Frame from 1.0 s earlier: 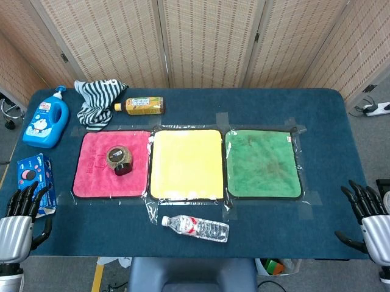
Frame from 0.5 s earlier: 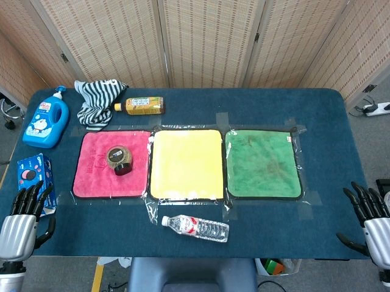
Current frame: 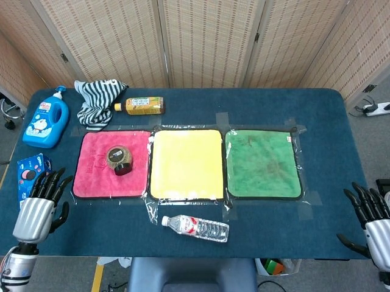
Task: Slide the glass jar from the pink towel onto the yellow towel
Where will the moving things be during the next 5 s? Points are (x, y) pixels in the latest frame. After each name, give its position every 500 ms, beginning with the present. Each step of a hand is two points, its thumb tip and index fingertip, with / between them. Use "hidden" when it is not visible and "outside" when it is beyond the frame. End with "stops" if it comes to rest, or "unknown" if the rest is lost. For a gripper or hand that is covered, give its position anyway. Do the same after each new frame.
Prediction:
glass jar with black lid: (119, 160) (119, 160) (119, 160) (119, 160) (119, 160) (123, 161) (136, 164) (155, 170) (159, 170) (158, 170) (163, 169)
left robot hand: (66, 202)/(73, 176) (89, 181)/(97, 157) (92, 167)/(104, 141) (90, 163)/(102, 134) (89, 157)/(100, 128) (106, 156)/(117, 129) (126, 157)/(139, 131) (147, 161)/(162, 133) (141, 158)/(159, 130) (140, 165)/(156, 141) (154, 170)/(169, 145)

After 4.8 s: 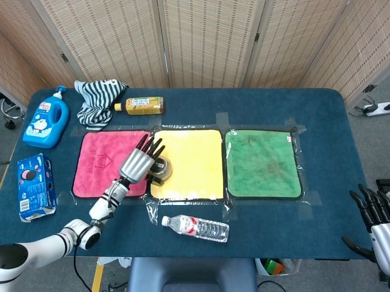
glass jar with black lid: (158, 170) (172, 169) (173, 167) (174, 167) (174, 167) (174, 167) (174, 167) (175, 167) (186, 163) stops
left robot hand: (150, 170)/(165, 146) (163, 169)/(179, 143) (151, 160)/(165, 130) (126, 157)/(134, 126) (107, 162)/(112, 131) (97, 165)/(100, 132) (90, 167)/(92, 133) (86, 168)/(85, 134) (88, 168)/(88, 134) (89, 167)/(90, 134) (77, 170)/(79, 137)
right robot hand: (342, 237)/(350, 192) (344, 238)/(352, 192) (334, 236)/(333, 191) (294, 226)/(273, 189) (226, 201)/(206, 182) (184, 191)/(169, 181) (170, 188)/(157, 181) (167, 186)/(155, 179) (177, 179)/(167, 173) (180, 176)/(167, 163) (236, 167)/(224, 142)

